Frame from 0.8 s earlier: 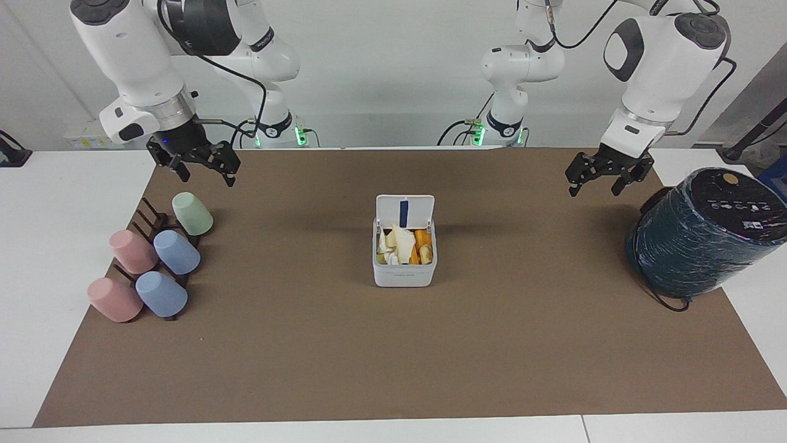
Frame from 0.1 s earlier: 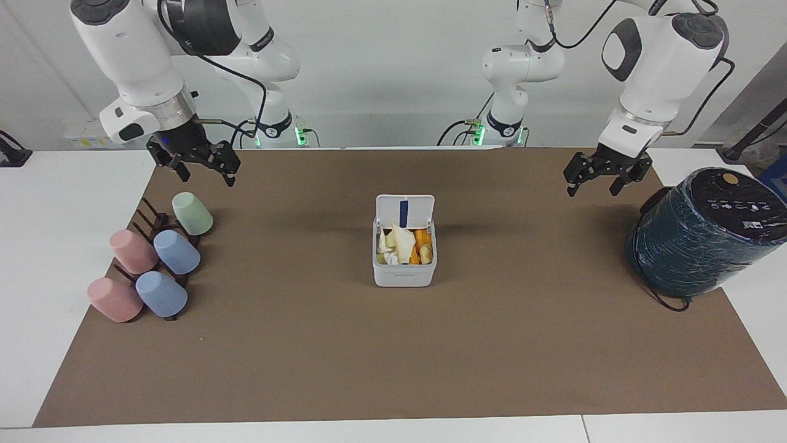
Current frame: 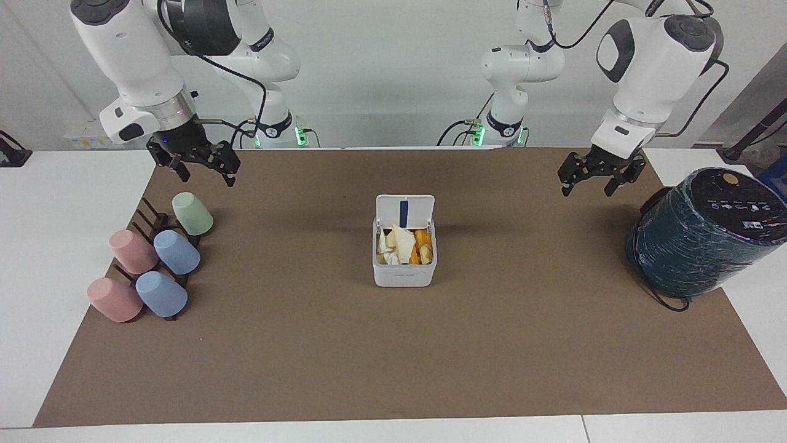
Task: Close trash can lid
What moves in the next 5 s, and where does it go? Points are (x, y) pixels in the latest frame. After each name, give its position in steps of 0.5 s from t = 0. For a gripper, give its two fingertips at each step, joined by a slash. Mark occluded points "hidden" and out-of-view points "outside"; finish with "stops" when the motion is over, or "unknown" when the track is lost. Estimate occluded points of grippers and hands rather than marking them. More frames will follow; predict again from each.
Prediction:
white trash can lid: (405, 210) (405, 210) (405, 210) (405, 210) (405, 216) (405, 226) (405, 235) stops
right gripper: (566, 196)/(609, 196) (506, 184)/(537, 184) (458, 179)/(477, 178) (432, 189)/(441, 188) (417, 207)/(423, 207) (417, 229)/(422, 229) (416, 248)/(421, 248) (416, 259)/(420, 259) (415, 263)/(419, 263) (406, 260)/(410, 260) (391, 256)/(396, 256)

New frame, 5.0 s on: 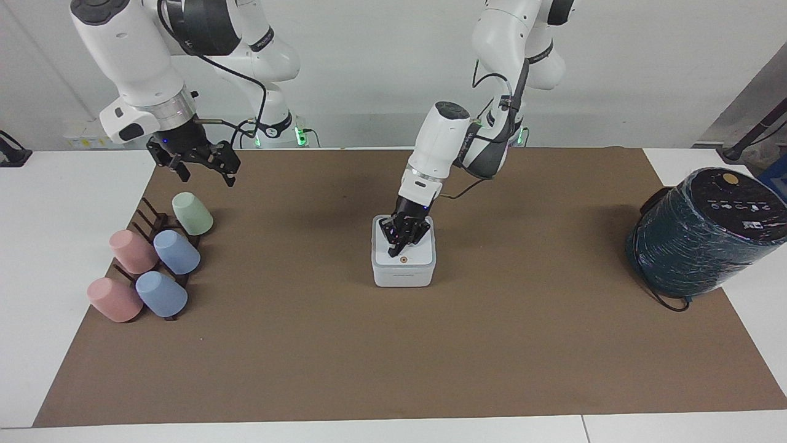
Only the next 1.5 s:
right gripper: (391, 256)/(396, 256) (406, 244)/(410, 244) (453, 219)/(457, 219) (530, 186)/(537, 186)

